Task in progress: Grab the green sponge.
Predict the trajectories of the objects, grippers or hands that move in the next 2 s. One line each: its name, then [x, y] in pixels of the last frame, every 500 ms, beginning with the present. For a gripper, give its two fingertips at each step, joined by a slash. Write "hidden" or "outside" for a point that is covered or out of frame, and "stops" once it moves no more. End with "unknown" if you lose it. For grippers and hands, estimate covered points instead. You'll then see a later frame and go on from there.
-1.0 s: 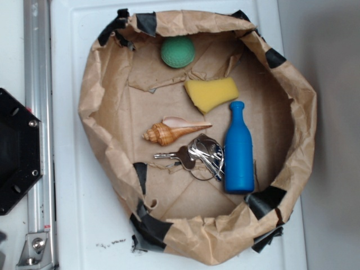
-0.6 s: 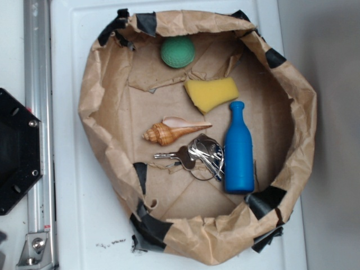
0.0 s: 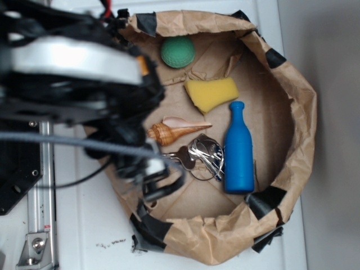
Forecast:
blue plastic bottle: [238, 152] [238, 152] [244, 156] [258, 166] [255, 169]
robot's right gripper: [134, 96]/[154, 163] [176, 60]/[204, 106] [201, 80]/[229, 121] [208, 97]/[232, 140] [204, 116]/[218, 146]

